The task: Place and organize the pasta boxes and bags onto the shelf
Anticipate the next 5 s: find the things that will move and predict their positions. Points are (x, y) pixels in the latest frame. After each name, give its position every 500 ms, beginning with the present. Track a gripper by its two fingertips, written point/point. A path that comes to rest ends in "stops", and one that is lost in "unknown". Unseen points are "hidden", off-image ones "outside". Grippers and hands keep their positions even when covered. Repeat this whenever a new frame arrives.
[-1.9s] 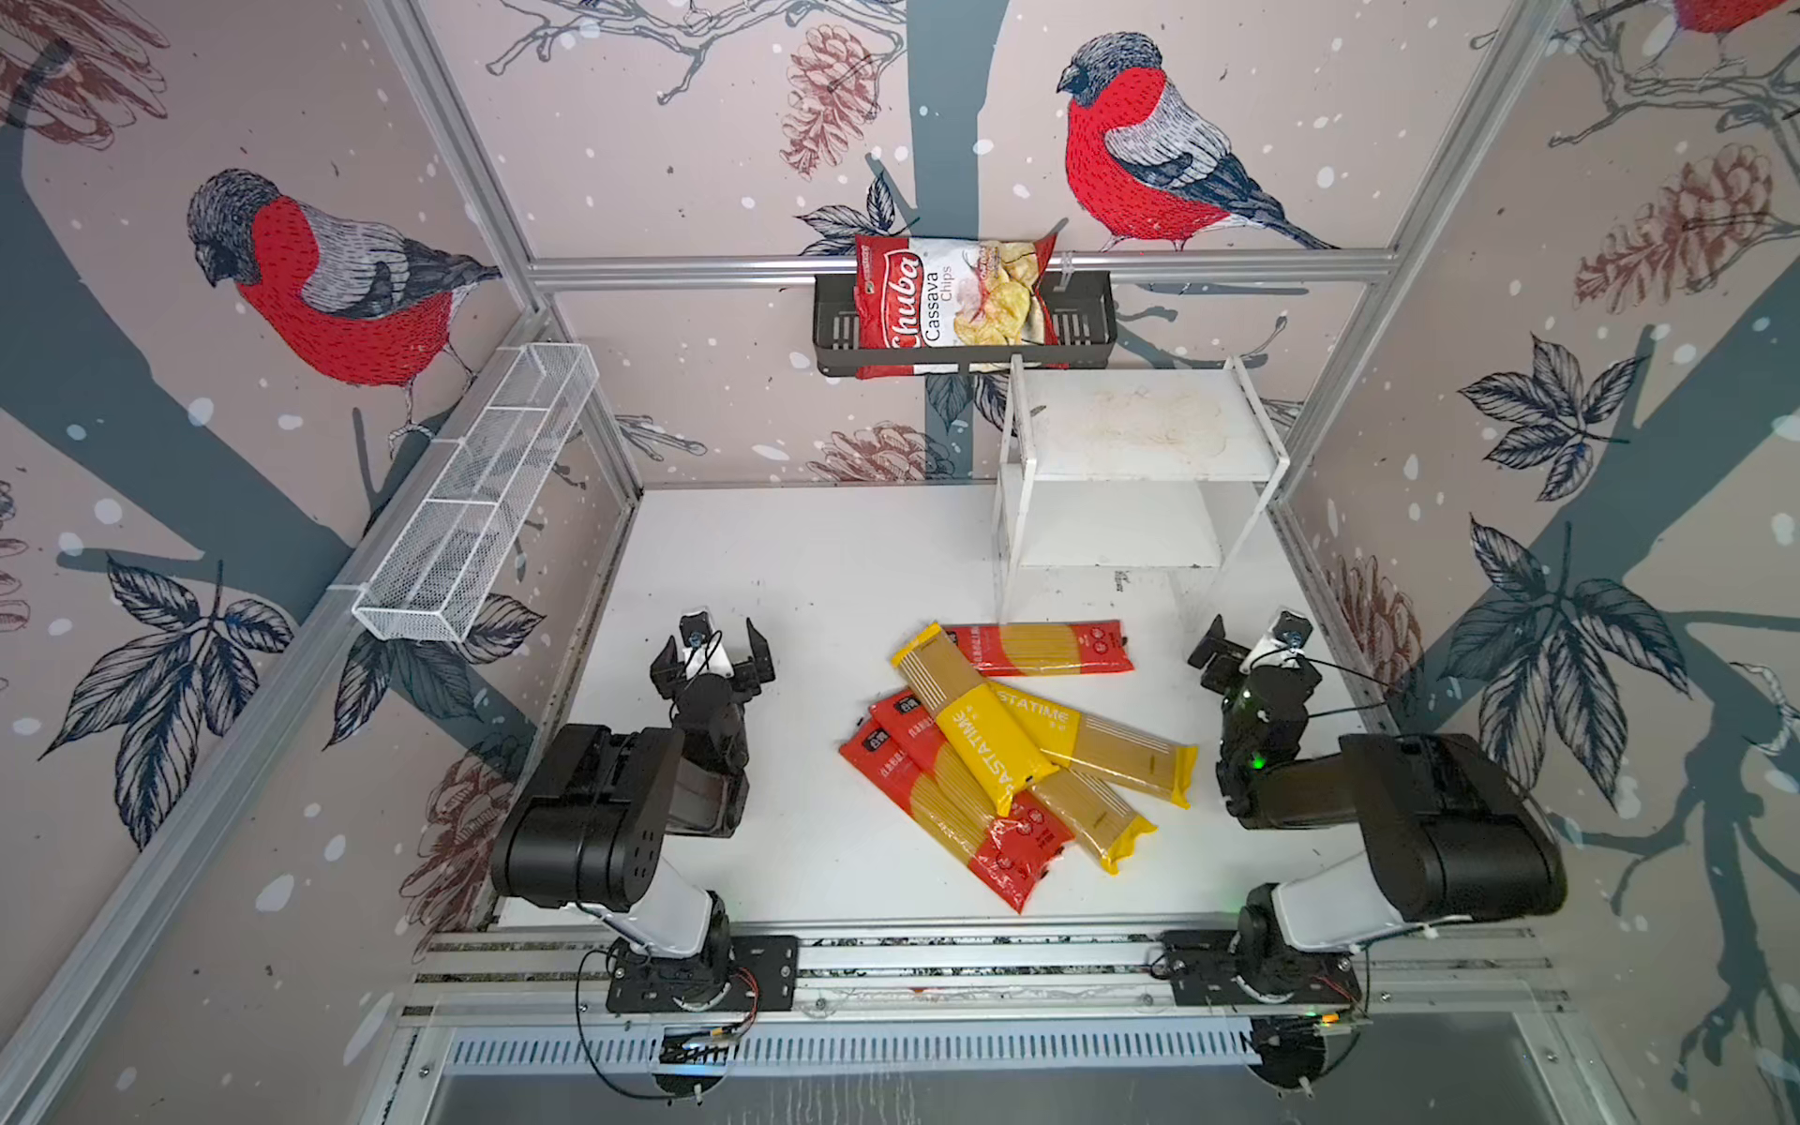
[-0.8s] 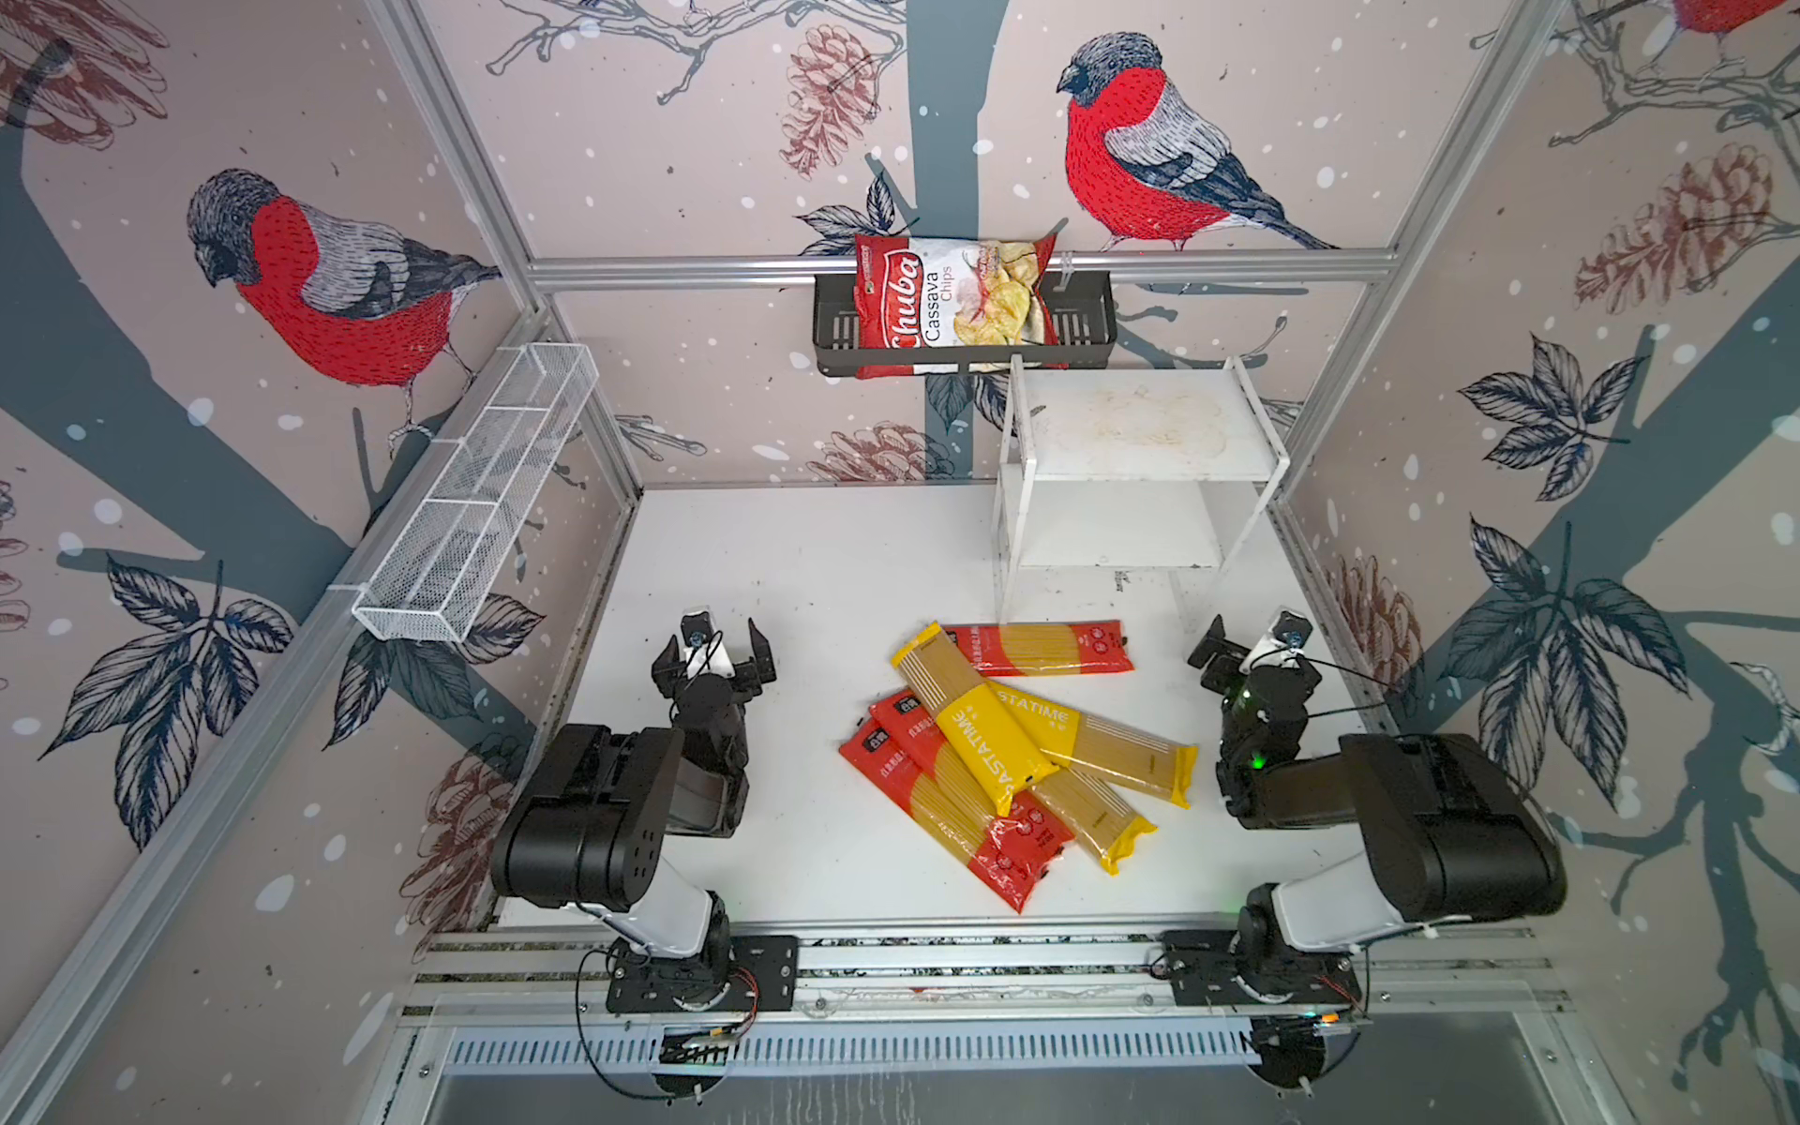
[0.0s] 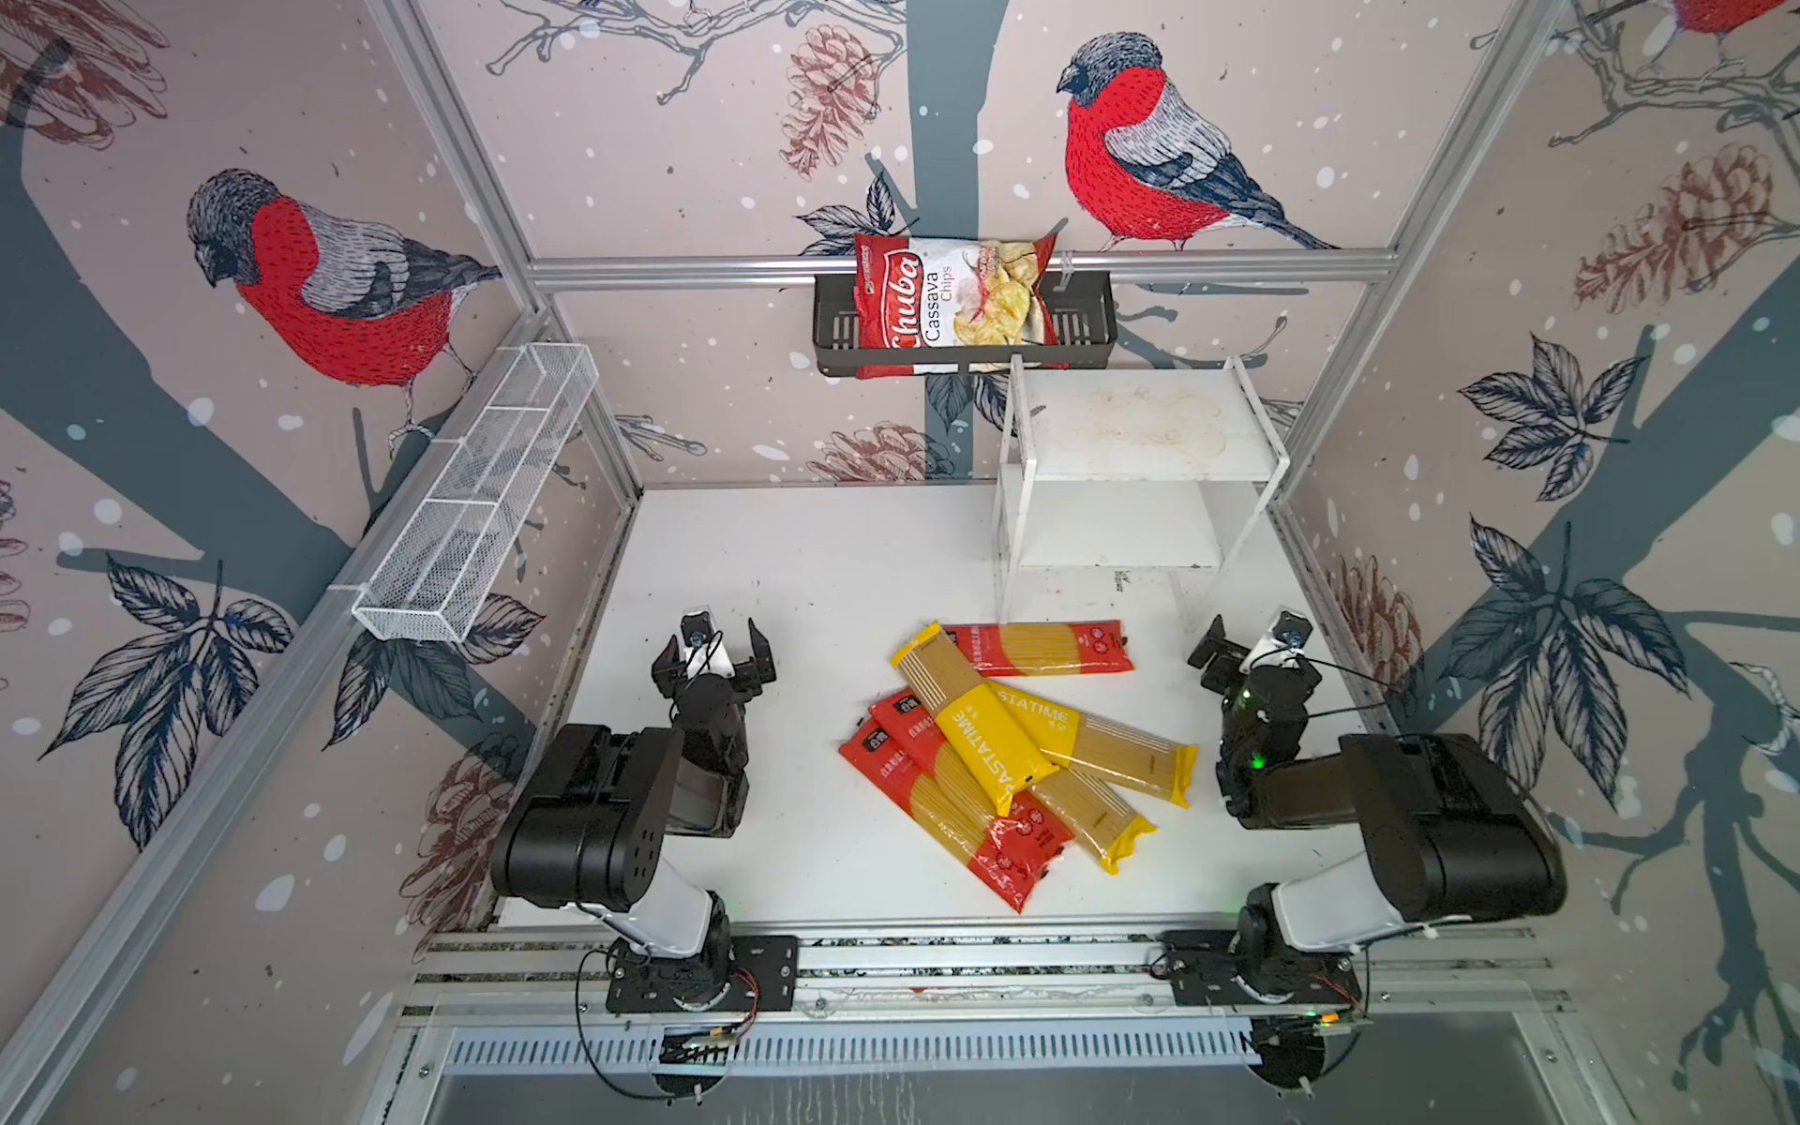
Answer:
yellow spaghetti bag: (973, 717) (973, 717) (973, 717) (973, 717) (973, 717) (978, 717) (973, 718) (963, 720) (962, 718) (962, 702) (965, 667)
robot's left gripper: (677, 638)/(747, 624) (677, 638)/(747, 624) (671, 604)/(748, 581) (697, 601)/(747, 572) (868, 663)/(923, 650) (909, 700)/(955, 687) (921, 723)/(950, 708) (925, 728)/(941, 719) (927, 721)/(938, 714) (878, 674)/(895, 662) (876, 659)/(904, 637)
robot's right gripper: (1218, 619)/(1287, 646) (1219, 619)/(1289, 647) (1213, 576)/(1287, 601) (1176, 570)/(1225, 600) (1055, 642)/(1099, 654) (1067, 656)/(1090, 665) (1002, 721)/(1024, 725) (977, 741)/(999, 750) (970, 738)/(978, 742) (974, 727)/(978, 729) (977, 699)/(980, 701)

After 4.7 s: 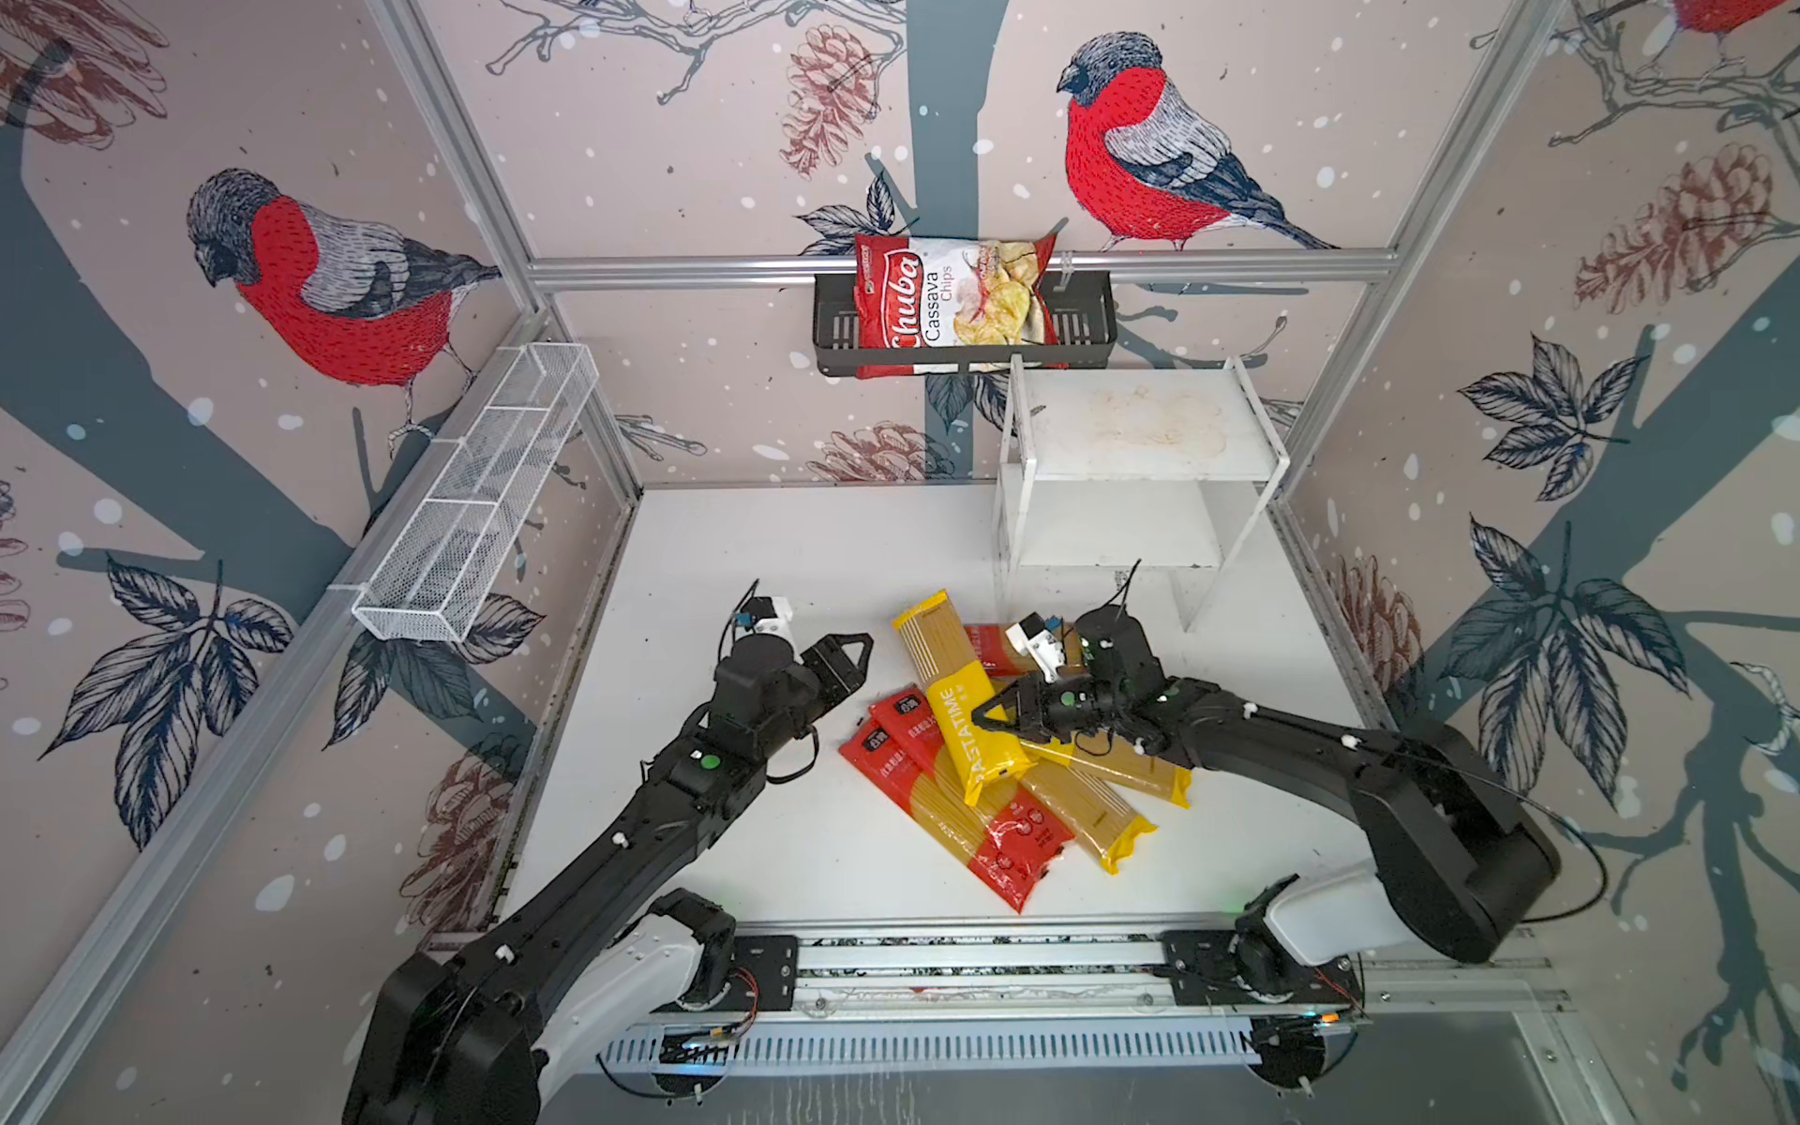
yellow spaghetti bag: (962, 695) (966, 652) (970, 610) (997, 531) (1040, 505) (1059, 478) (1072, 445) (1071, 438) stops
robot's left gripper: (847, 658)/(870, 640) (911, 647)/(938, 631) (973, 585)/(980, 582) (1003, 506)/(1009, 502) (1048, 477)/(1054, 471) (1047, 457)/(1063, 440) (937, 515)/(962, 497) (953, 561)/(981, 544) (948, 565)/(978, 549) (977, 602)/(1013, 597) (971, 611)/(1007, 607)
robot's right gripper: (973, 717)/(976, 719) (979, 683)/(980, 684) (989, 652)/(990, 652) (1009, 651)/(1010, 652) (1058, 595)/(1055, 600) (1092, 537)/(1090, 542) (1083, 492)/(1083, 501) stops

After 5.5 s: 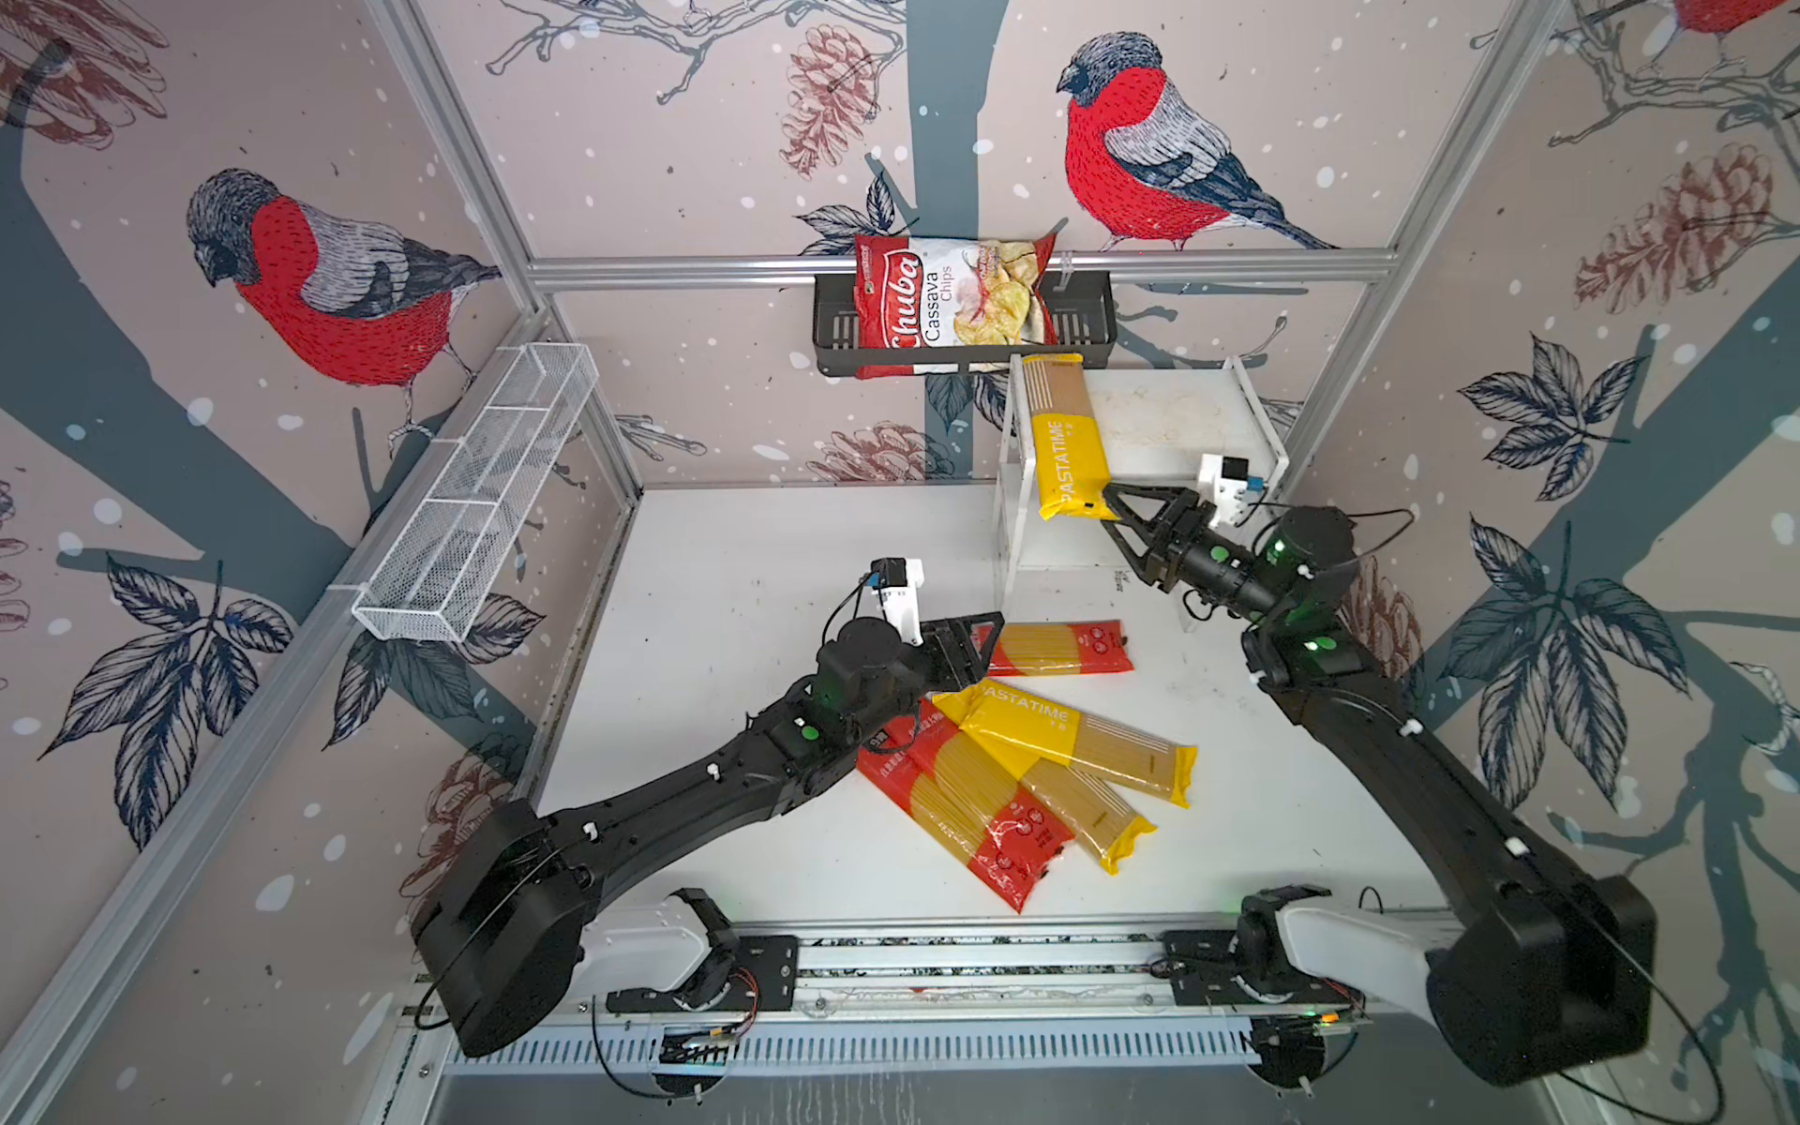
yellow spaghetti bag: (1083, 740) (1083, 740) (1083, 740) (1081, 740) (1053, 731) (1009, 714) (1005, 713) (997, 718) (993, 720) stops
robot's left gripper: (964, 623)/(1002, 619) (973, 691)/(1018, 698) (986, 703)/(1032, 713) (992, 708)/(1038, 723) (955, 711)/(1001, 717) (918, 696)/(964, 694) (917, 720)/(961, 719) (917, 723)/(954, 713) (937, 740)/(967, 729) stops
robot's right gripper: (1106, 490)/(1104, 516) (1106, 616)/(1118, 637) (1134, 676)/(1174, 711) (1149, 716)/(1195, 758) (1096, 752)/(1143, 788) (1052, 729)/(1097, 752) (1061, 729)/(1104, 749) (1023, 747)/(1054, 760) (1043, 736)/(1062, 744) (1029, 760)/(1045, 767) (1015, 762)/(1020, 765)

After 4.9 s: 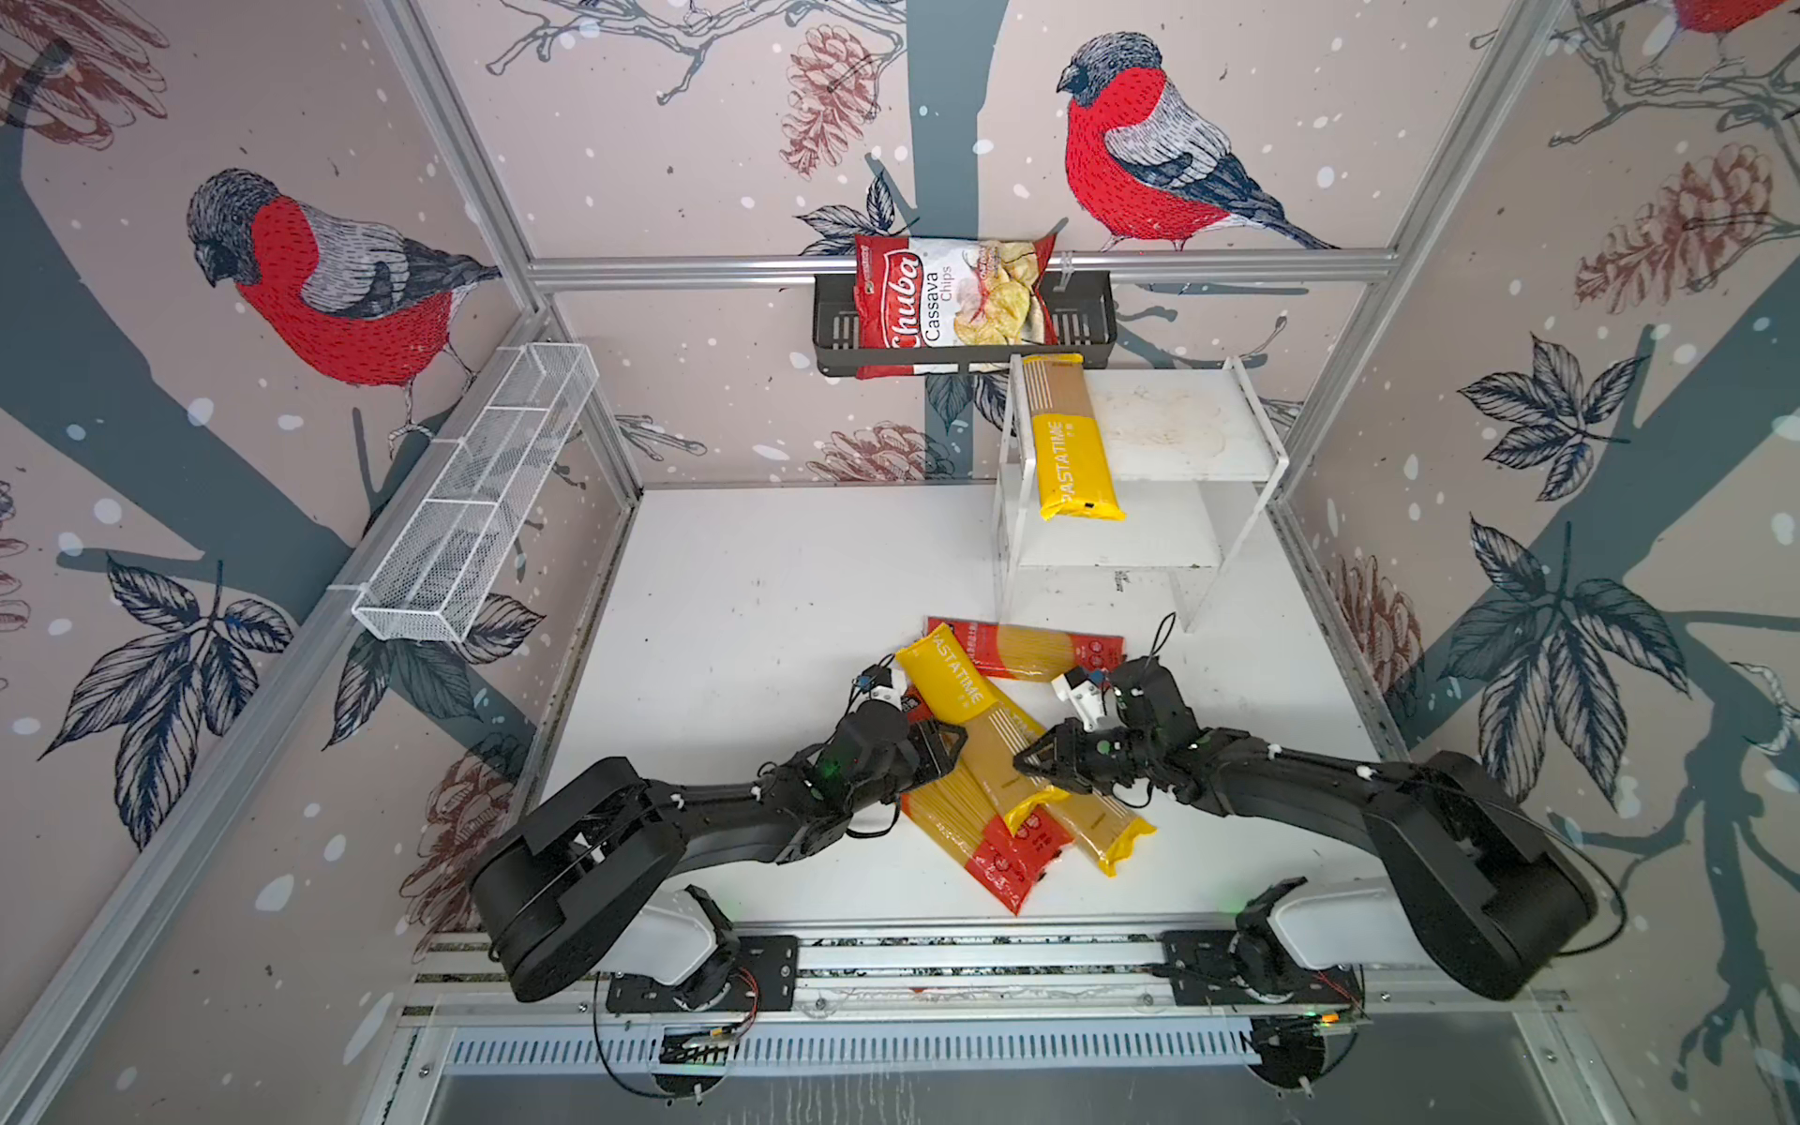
yellow spaghetti bag: (982, 726) (983, 719) (973, 688) (949, 667) (956, 643) (958, 609) (962, 584) (974, 569) (985, 537) (1096, 486) (1179, 445)
robot's left gripper: (945, 743)/(965, 734) (900, 712)/(924, 695) (898, 705)/(915, 681) (938, 654)/(945, 641) (949, 617)/(951, 612) (951, 574)/(954, 570) (969, 567)/(973, 563) (975, 561)/(980, 556) (975, 550)/(985, 545) (962, 573)/(975, 570) (960, 603)/(978, 601)
robot's right gripper: (1015, 762)/(1023, 767) (1016, 750)/(1018, 752) (1003, 716)/(1004, 717) (987, 712)/(988, 713) (995, 691)/(996, 697) (1015, 696)/(1017, 699) (1020, 661)/(1020, 664) (1026, 651)/(1025, 653) (1049, 599)/(1046, 601) (1158, 512)/(1153, 517) (1203, 494)/(1199, 503)

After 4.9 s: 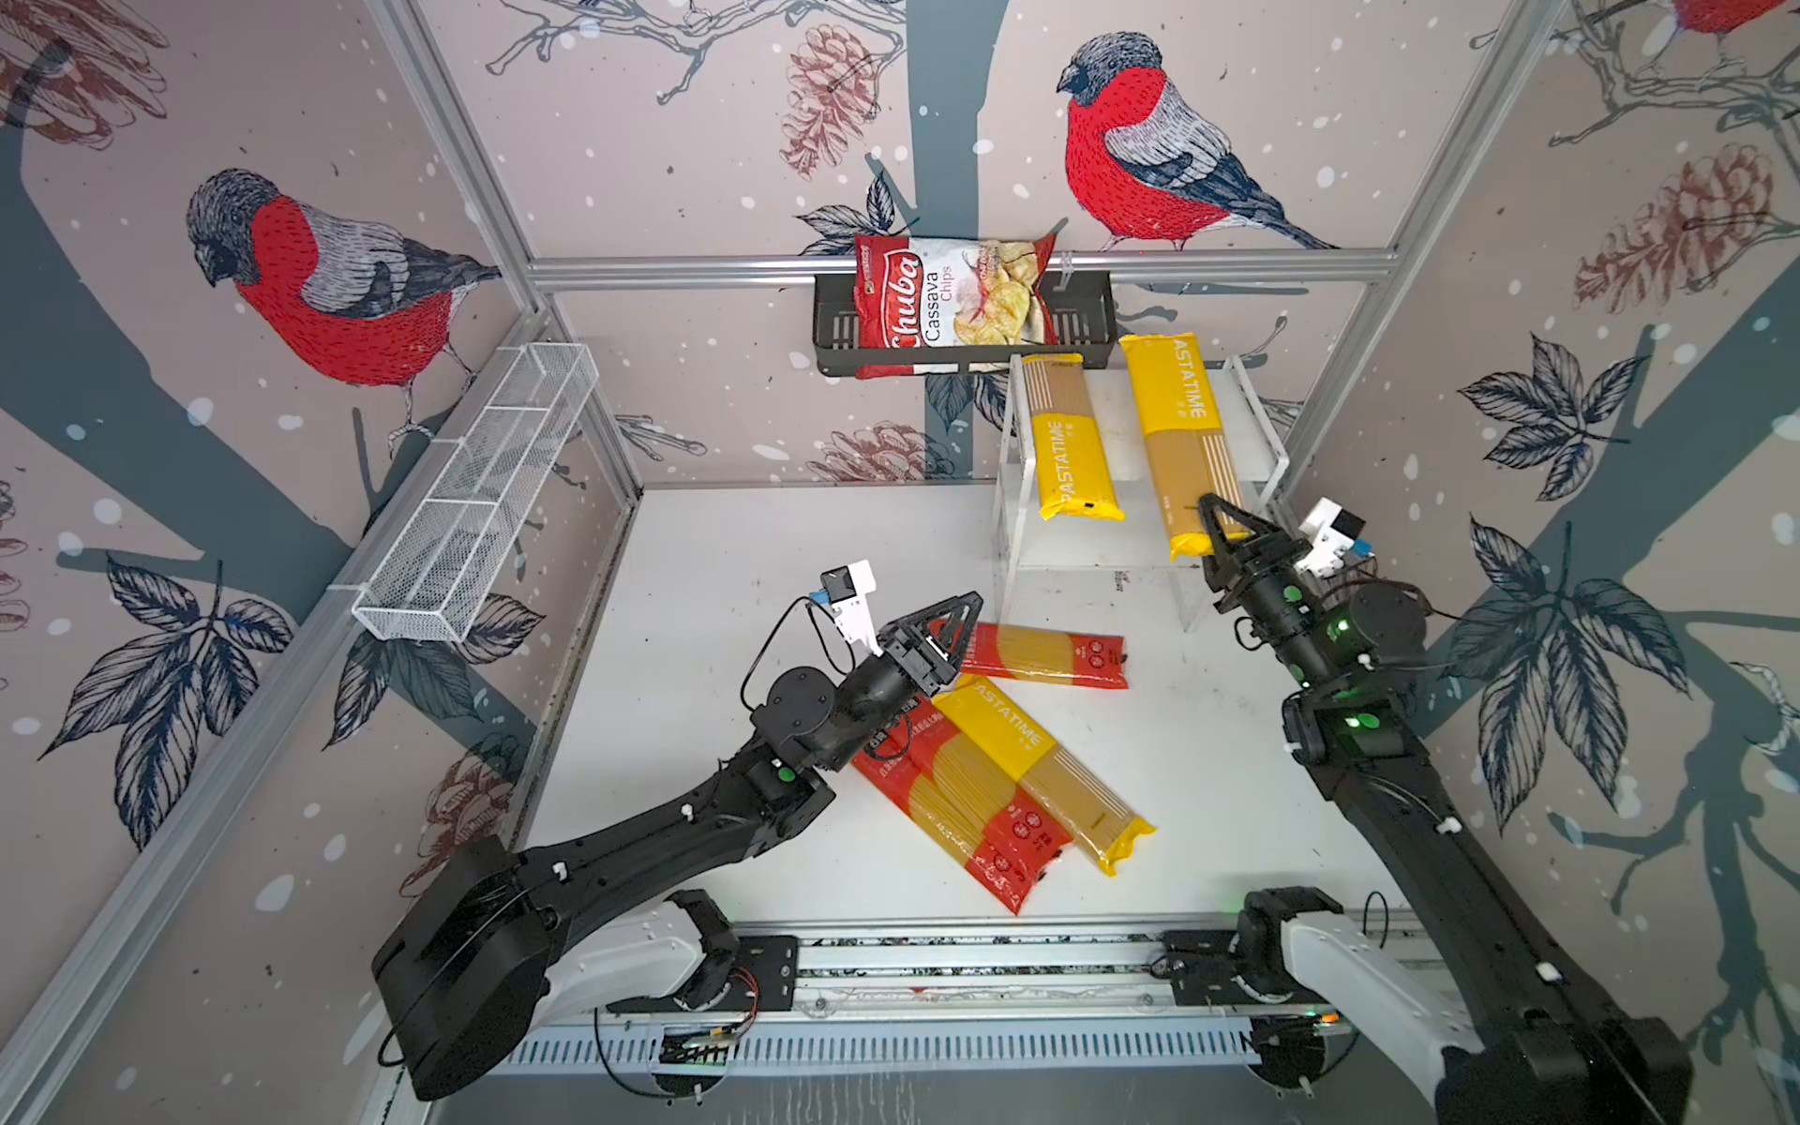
yellow spaghetti bag: (1184, 444) (1159, 446) (1142, 443) stops
robot's left gripper: (962, 601)/(979, 599) (963, 611)/(981, 608) (976, 613)/(996, 610) (979, 613)/(998, 610) (980, 613)/(999, 610) (986, 617)/(1006, 615) (988, 614)/(1008, 612) (989, 618)/(1009, 616) (984, 660)/(1018, 665) (964, 729)/(1002, 732) (943, 741)/(980, 737)
robot's right gripper: (1206, 497)/(1201, 505) (1172, 488)/(1169, 498) (1160, 480)/(1157, 491) (1150, 469)/(1148, 479) (1150, 463)/(1145, 491) (1165, 491)/(1163, 508) (1157, 486)/(1156, 494) (1172, 486)/(1168, 516) (1155, 609)/(1164, 637) (1078, 740)/(1107, 761) (1058, 762)/(1085, 778)

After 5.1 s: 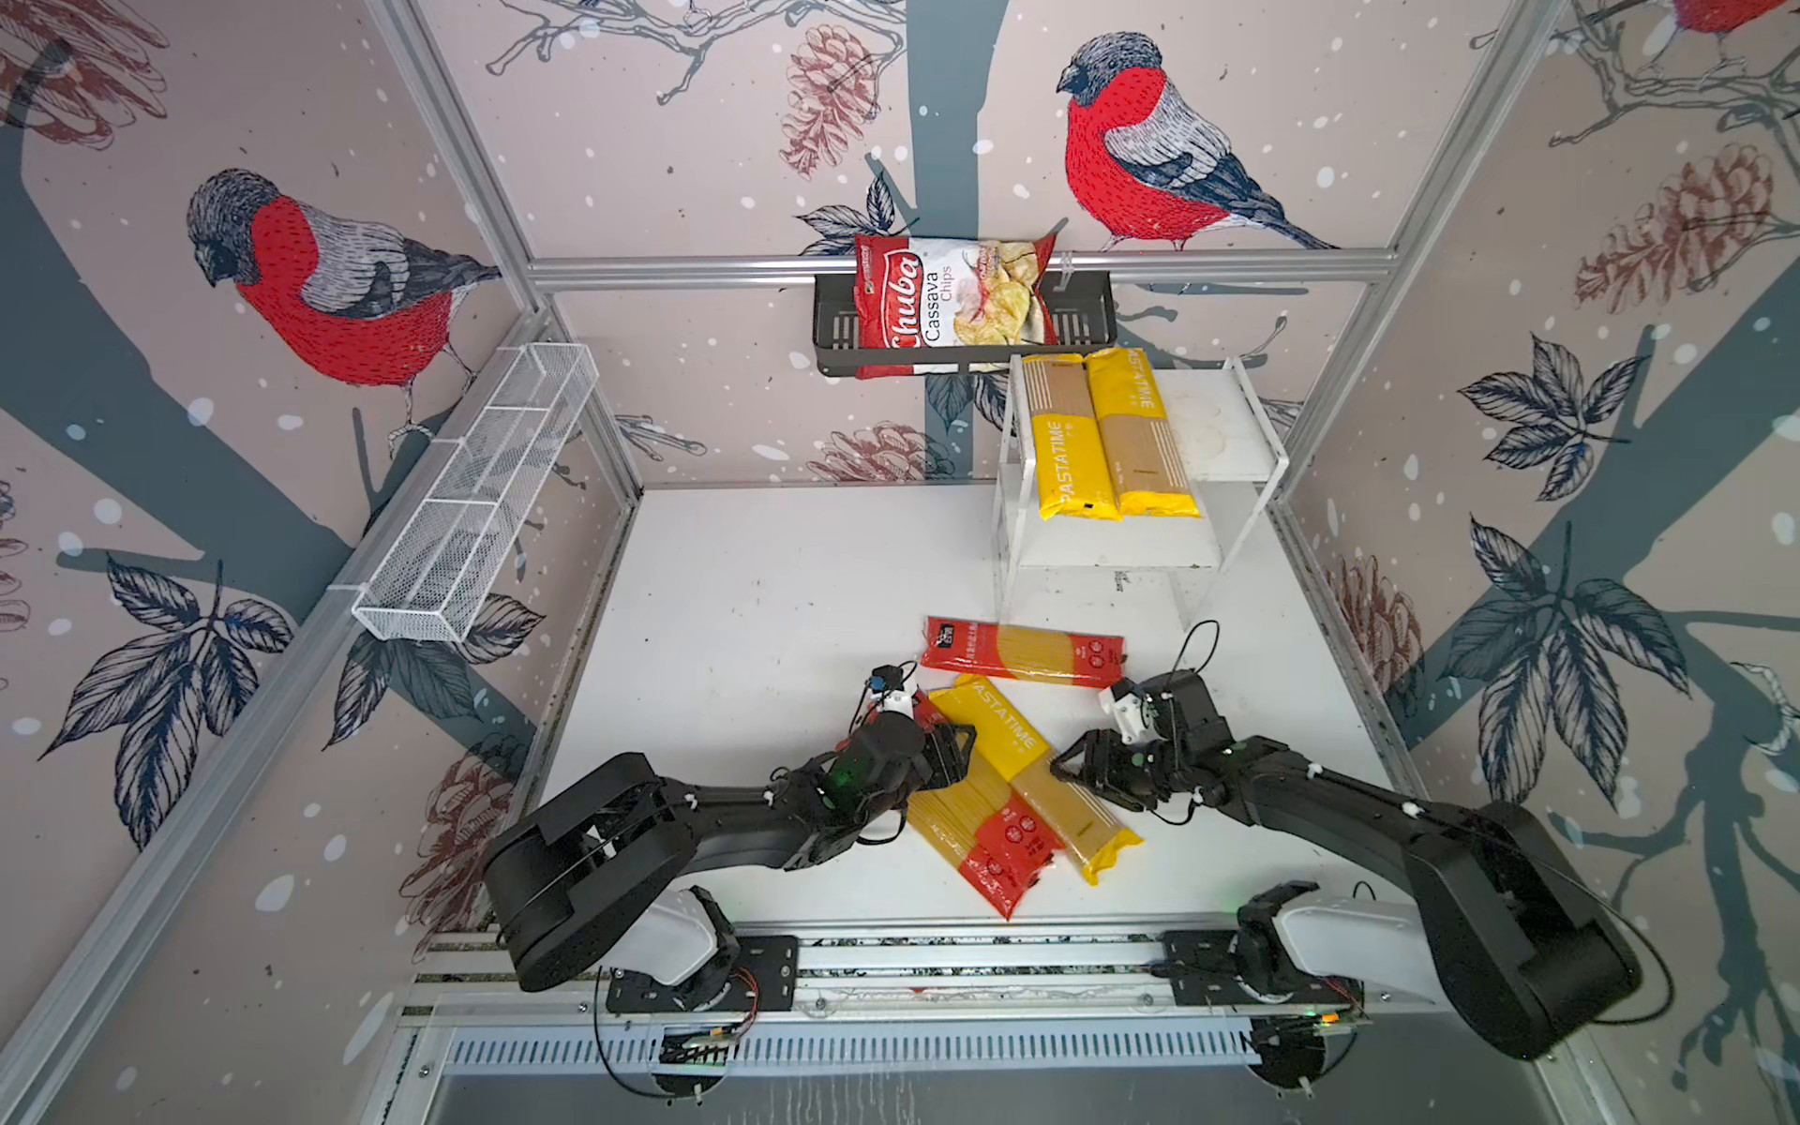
yellow spaghetti bag: (1032, 776) (1014, 780) (1007, 782) (1006, 770) (1006, 739) (1014, 712) (1007, 712) (1027, 723) (1027, 723) (1018, 719) (1010, 714)
robot's left gripper: (936, 740)/(973, 733) (940, 739)/(974, 732) (938, 737)/(972, 730) (922, 711)/(953, 703) (911, 709)/(943, 699) (908, 718)/(941, 708) (909, 719)/(941, 710) (909, 713)/(941, 704) (957, 717)/(991, 711) (961, 738)/(994, 730) (958, 715)/(987, 706)
robot's right gripper: (1051, 768)/(1077, 784) (1032, 788)/(1047, 794) (1027, 790)/(1031, 791) (1023, 777)/(1025, 778) (1013, 743)/(1014, 744) (1019, 724)/(1020, 725) (1018, 731)/(1019, 734) (1004, 719)/(1006, 725) (1053, 701)/(1075, 718) (1018, 733)/(1037, 744) (1012, 728)/(1016, 730)

